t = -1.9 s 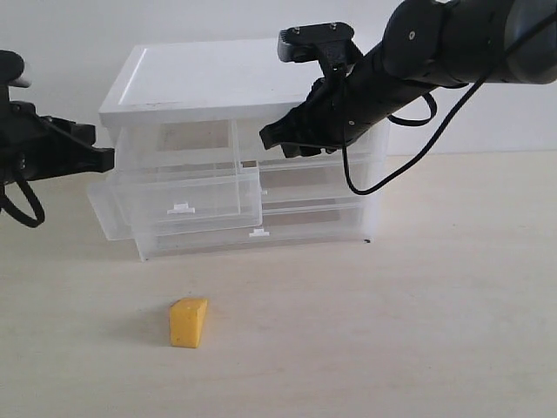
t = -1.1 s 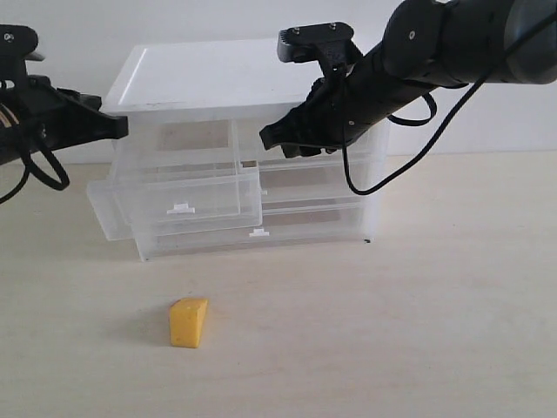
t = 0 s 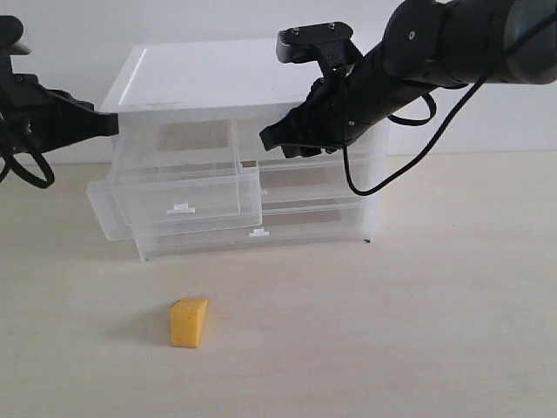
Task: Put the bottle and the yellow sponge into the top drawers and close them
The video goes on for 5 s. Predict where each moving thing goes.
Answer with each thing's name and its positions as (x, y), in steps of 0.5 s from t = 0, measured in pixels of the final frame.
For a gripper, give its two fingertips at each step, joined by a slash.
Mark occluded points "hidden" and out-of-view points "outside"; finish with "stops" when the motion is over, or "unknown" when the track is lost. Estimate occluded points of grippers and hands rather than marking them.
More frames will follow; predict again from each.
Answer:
yellow sponge: (188, 322) (188, 322) (188, 322) (188, 322) (188, 322) (188, 322) (188, 322) (188, 322) (187, 322) (185, 322) (194, 340)
robot's left gripper: (90, 111)/(94, 111) (106, 127)/(108, 127) (114, 116)/(117, 116) (120, 104)/(123, 104) (124, 102)/(126, 102) (123, 102)/(125, 102) (73, 62)/(76, 62) (37, 54)/(40, 54) stops
robot's right gripper: (286, 149)/(307, 143) (286, 150)/(306, 143) (274, 149)/(294, 141) (275, 131)/(296, 124) (275, 137)/(298, 130) (290, 210)/(314, 205) (207, 299)/(252, 287) (163, 330)/(209, 327) (151, 311)/(196, 313) (161, 322)/(193, 322) (170, 348)/(200, 340)

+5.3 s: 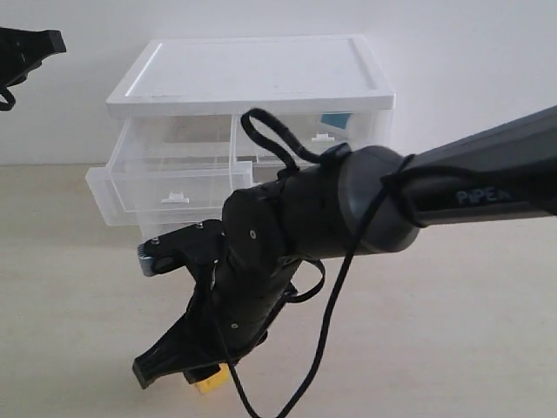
yellow sponge: (209, 369) (201, 279) (194, 188) (188, 146) (184, 138) (181, 161) (180, 177) (180, 180) (181, 181) stops
robot's left gripper: (37, 54)/(40, 53) (42, 65)/(45, 64) (43, 66)/(46, 65) (43, 65)/(46, 65) (43, 65)/(46, 65) (43, 65)/(46, 65) (43, 65)/(46, 65) (24, 89)/(27, 89) (88, 150)/(91, 150) (101, 181)/(105, 181) (60, 140)/(63, 141)
robot's right gripper: (187, 375)/(215, 358) (169, 346)/(198, 319) (140, 192)/(171, 167) (188, 130)/(216, 111) (160, 140)/(184, 120) (158, 148)/(179, 128) (169, 137)/(195, 115) (320, 92)/(320, 92) (336, 130)/(336, 130) (337, 129)/(337, 129) (331, 139)/(332, 139)

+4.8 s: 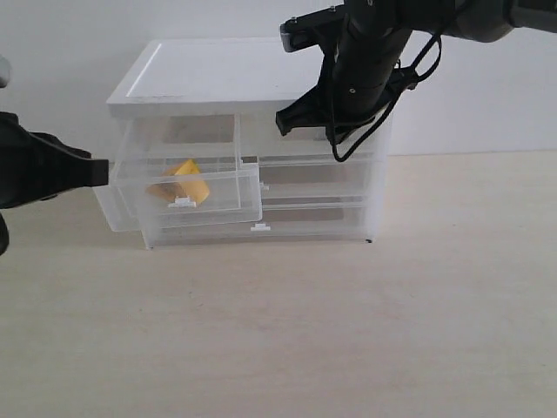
yellow sponge: (184, 183) (184, 183) (184, 183) (184, 182) (183, 179) (181, 178) (184, 177) (185, 176) (182, 174) (178, 175) (173, 176)
small clear plastic drawer: (180, 183) (180, 183) (180, 183) (180, 182) (177, 180) (175, 179) (177, 176) (178, 176) (177, 174) (174, 175) (170, 176)
robot's left gripper: (83, 160)/(86, 160) (111, 200)/(114, 200) (129, 228)/(177, 236) (176, 258)/(221, 259) (155, 225)/(199, 223) (154, 215)/(197, 212) (165, 215)/(208, 221) (169, 197)/(213, 204) (159, 209)/(202, 211) (152, 208)/(196, 208) (105, 195)/(151, 193)

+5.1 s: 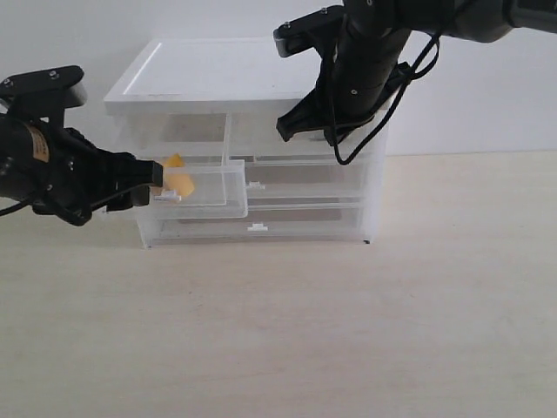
yellow sponge: (172, 177) (172, 170) (172, 162) (171, 160) (171, 160) (171, 160) (173, 156) (176, 148) (180, 139) (182, 132) (181, 129)
small clear plastic drawer: (170, 176) (169, 173) (168, 169) (168, 168) (168, 168) (168, 168) (171, 164) (177, 155) (181, 147) (185, 141) (190, 137)
robot's left gripper: (99, 190)/(146, 187) (88, 143)/(135, 143) (78, 142)/(126, 143) (74, 181)/(123, 183) (93, 189)/(140, 195) (76, 194)/(124, 202) (103, 211)/(147, 218) (114, 180)/(156, 184) (122, 151)/(163, 154) (114, 131)/(151, 132) (126, 133)/(161, 134)
robot's right gripper: (331, 140)/(331, 139) (330, 127)/(330, 127) (325, 130)/(325, 130) (322, 134)/(322, 134) (290, 154)/(309, 150) (206, 204)/(228, 199) (199, 203)/(220, 199) (200, 167)/(220, 162) (221, 152)/(239, 148) (217, 147)/(235, 143) (215, 134)/(233, 130)

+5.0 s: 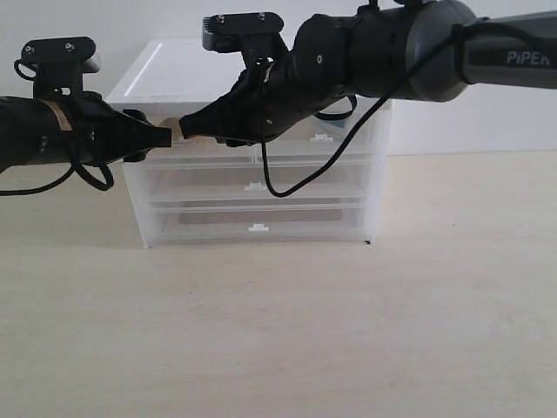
robot's left gripper: (126, 133)/(161, 134) (122, 144)/(158, 146) (96, 140)/(109, 141) (61, 178)/(65, 178) outside outside outside outside outside stops
robot's right gripper: (215, 134)/(233, 130) (216, 134)/(234, 130) (238, 145)/(238, 144) (320, 154)/(320, 154) (449, 212)/(449, 212) (464, 263)/(464, 263) stops

